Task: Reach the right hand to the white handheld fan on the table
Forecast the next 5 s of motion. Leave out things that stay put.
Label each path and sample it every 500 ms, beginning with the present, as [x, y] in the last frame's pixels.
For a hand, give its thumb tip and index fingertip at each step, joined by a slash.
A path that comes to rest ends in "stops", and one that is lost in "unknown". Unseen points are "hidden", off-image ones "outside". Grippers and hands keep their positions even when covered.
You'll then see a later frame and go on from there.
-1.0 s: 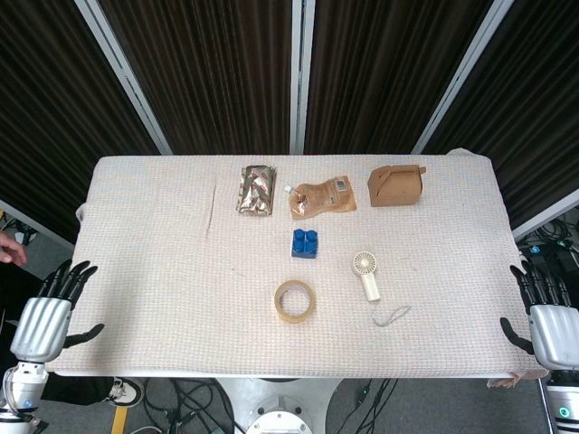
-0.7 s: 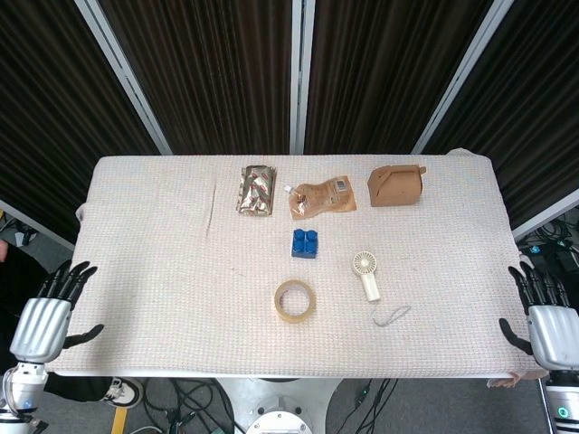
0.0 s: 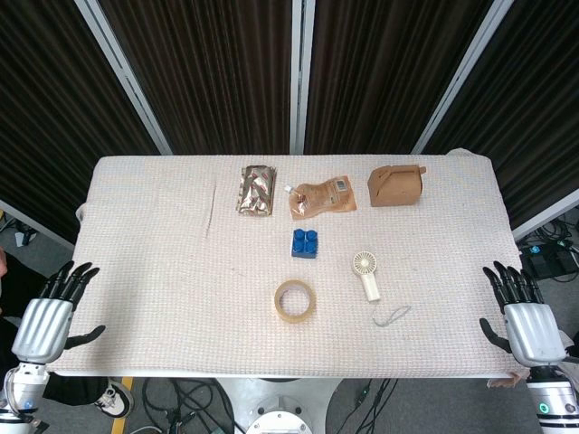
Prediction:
left robot hand: [105, 327]/[99, 269] [104, 327]/[99, 269] [95, 327]/[88, 269] [91, 327]/[84, 269] [91, 326]/[84, 269] [90, 326]/[82, 269] [89, 326]/[81, 269] [88, 326]/[80, 269] [90, 325]/[82, 268] [100, 326]/[96, 269] [107, 325]/[103, 266]
right robot hand: [481, 319]/[484, 268] [460, 316]/[442, 266] [407, 316]/[385, 269] [393, 315]/[375, 276] [390, 313]/[374, 275] [388, 312]/[371, 275] [386, 313]/[369, 275] [385, 314]/[369, 275] [394, 307]/[375, 264] [444, 297]/[432, 241] [492, 314]/[499, 255]

